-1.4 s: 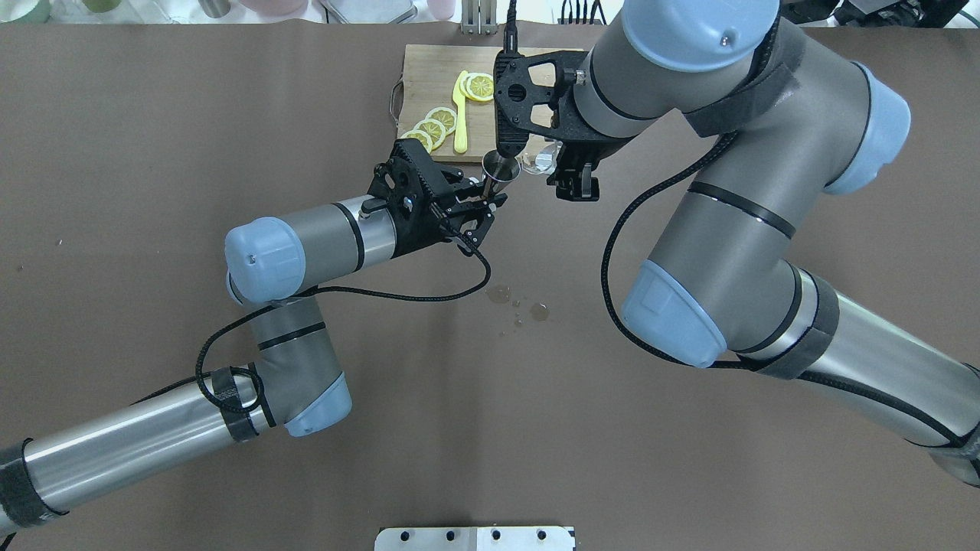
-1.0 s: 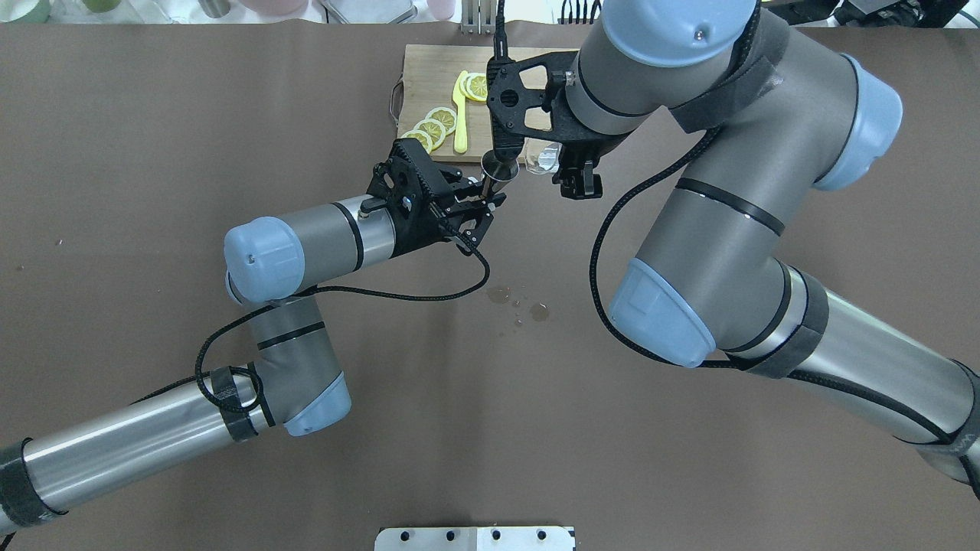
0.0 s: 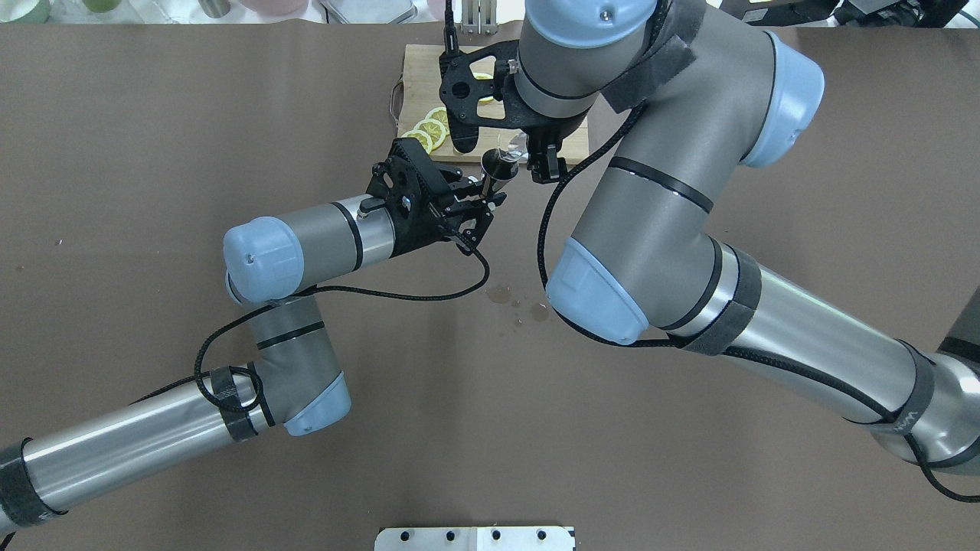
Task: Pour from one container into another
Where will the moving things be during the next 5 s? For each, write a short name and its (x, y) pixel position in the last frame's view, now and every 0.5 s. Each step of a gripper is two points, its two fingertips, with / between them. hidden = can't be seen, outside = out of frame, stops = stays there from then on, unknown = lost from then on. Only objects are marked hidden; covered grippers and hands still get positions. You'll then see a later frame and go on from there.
robot's right gripper: (532, 169)/(525, 133) (540, 166)/(531, 130) (551, 156)/(539, 120) (554, 148)/(540, 113) (546, 150)/(531, 115) (540, 155)/(524, 120) (535, 153)/(519, 118) stops

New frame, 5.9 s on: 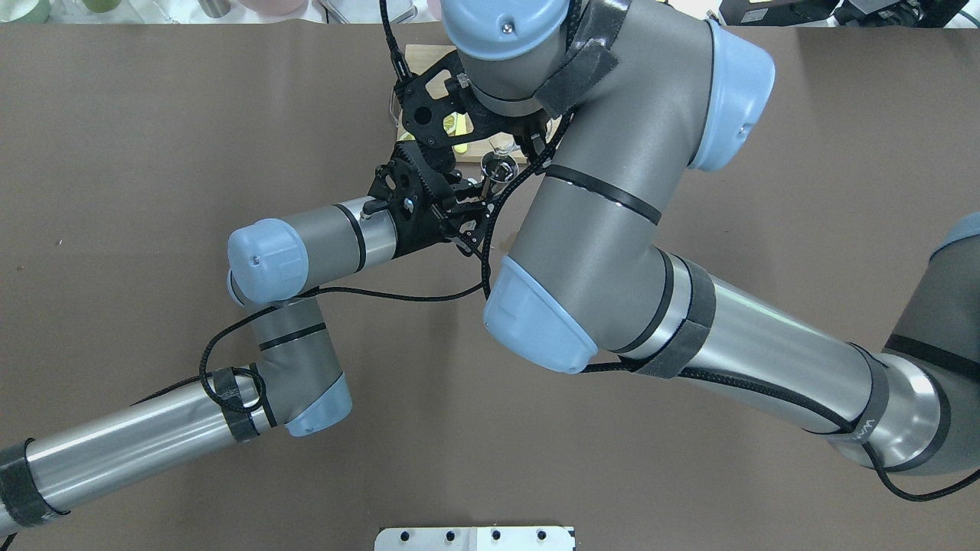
steel jigger: (495, 181) (494, 181) (493, 181) (459, 157) (412, 123) (354, 106) (302, 114) (294, 128) (286, 141) (287, 154) (292, 166)
small clear glass cup: (511, 144) (549, 124) (586, 104) (638, 100) (696, 103) (750, 120) (791, 152) (808, 174) (826, 196) (820, 208) (804, 215)
robot's left gripper: (495, 188)/(503, 199) (495, 189)/(503, 200) (494, 188)/(502, 200) (485, 175)/(493, 186) (433, 127)/(442, 138) (358, 109)/(367, 118) (306, 116)/(316, 125) (298, 130)/(309, 137) (295, 139)/(306, 144) (295, 155)/(307, 159) (301, 166)/(312, 170)
robot's right gripper: (528, 154)/(511, 119) (536, 149)/(521, 112) (585, 130)/(572, 90) (632, 129)/(624, 89) (688, 129)/(685, 90) (737, 154)/(740, 116) (776, 183)/(784, 148) (799, 207)/(810, 175) (805, 217)/(817, 188) (811, 231)/(823, 204) (789, 232)/(800, 207)

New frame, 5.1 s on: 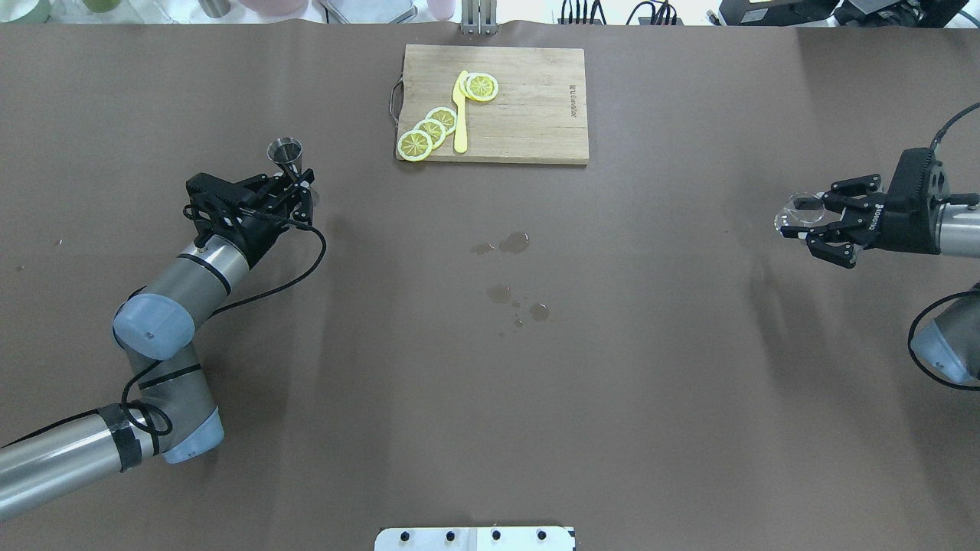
small clear glass cup: (799, 217) (782, 224) (778, 231) (779, 232) (780, 232) (781, 231) (779, 218) (778, 205) (784, 216) (790, 236) (787, 242)
robot's right gripper: (779, 232)/(790, 207) (759, 242)/(769, 218) (756, 246)/(768, 222) (760, 250)/(772, 226) (760, 253)/(772, 230) (759, 245)/(773, 221) (750, 228)/(765, 205) (751, 216)/(769, 194) (762, 233)/(781, 212) (764, 248)/(782, 229) (763, 253)/(780, 233)

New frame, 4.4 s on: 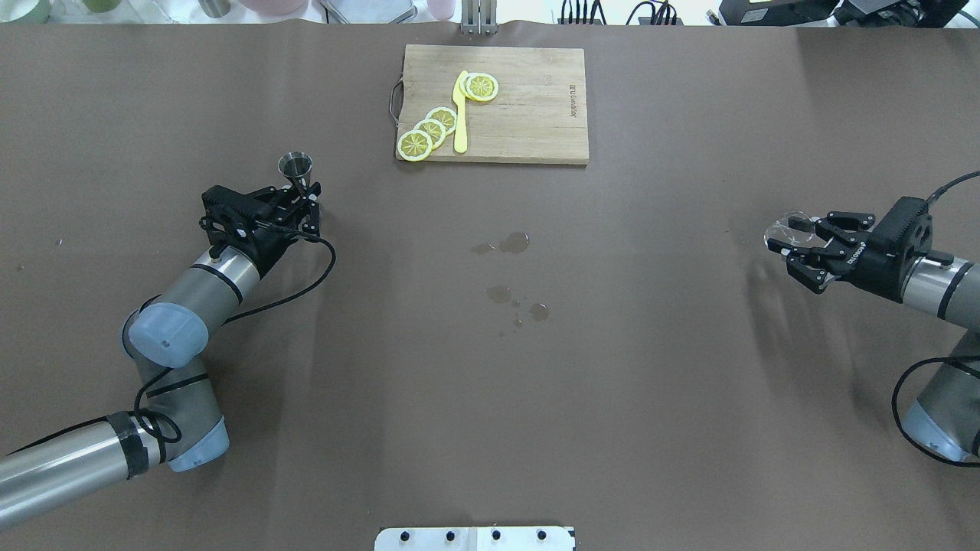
small clear glass cup: (790, 236) (787, 241) (786, 242) (785, 242) (784, 242) (783, 242) (782, 243) (782, 248) stops
robot's left gripper: (309, 182)/(320, 186) (308, 182)/(321, 187) (306, 181)/(323, 188) (307, 181)/(323, 188) (307, 183)/(321, 188) (307, 183)/(321, 188) (306, 182)/(323, 189) (305, 181)/(324, 189) (299, 180)/(327, 191) (286, 179)/(335, 199) (279, 179)/(329, 199)
robot's right gripper: (765, 247)/(782, 227) (763, 252)/(780, 233) (762, 253)/(780, 234) (761, 253)/(778, 234) (760, 253)/(778, 234) (760, 253)/(777, 234) (760, 253)/(777, 234) (760, 257)/(778, 238) (759, 262)/(776, 243) stops

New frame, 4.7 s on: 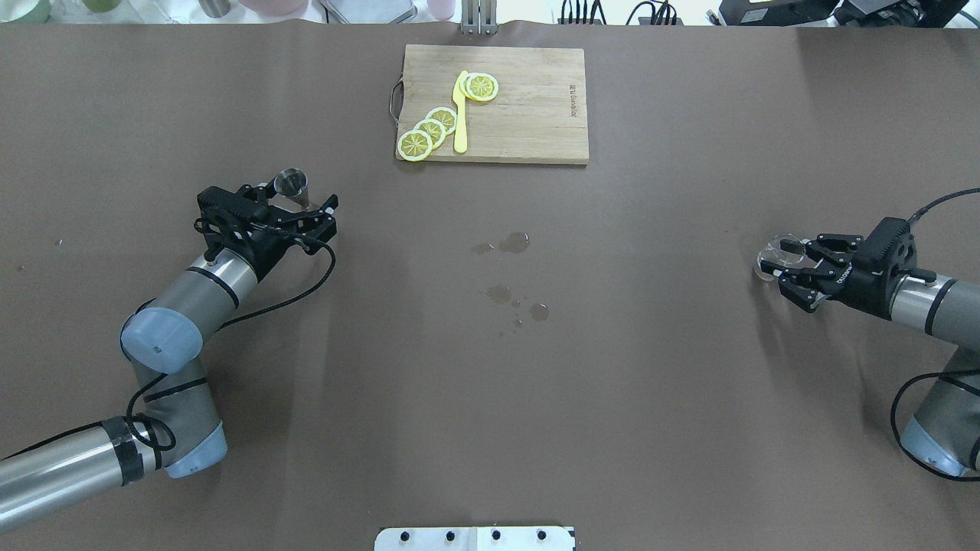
robot's left gripper: (287, 179)/(336, 198) (272, 179)/(322, 199) (232, 180)/(284, 202) (205, 166)/(263, 192) (159, 132)/(223, 160) (96, 132)/(152, 159) (9, 181)/(65, 199) outside/(23, 217) outside/(8, 241) outside outside
robot's right gripper: (759, 265)/(776, 246) (759, 265)/(776, 246) (756, 271)/(786, 238) (756, 272)/(788, 236) (778, 251)/(812, 215) (812, 213)/(847, 179) (823, 198)/(860, 166) (883, 183)/(927, 160) (972, 179)/outside outside outside

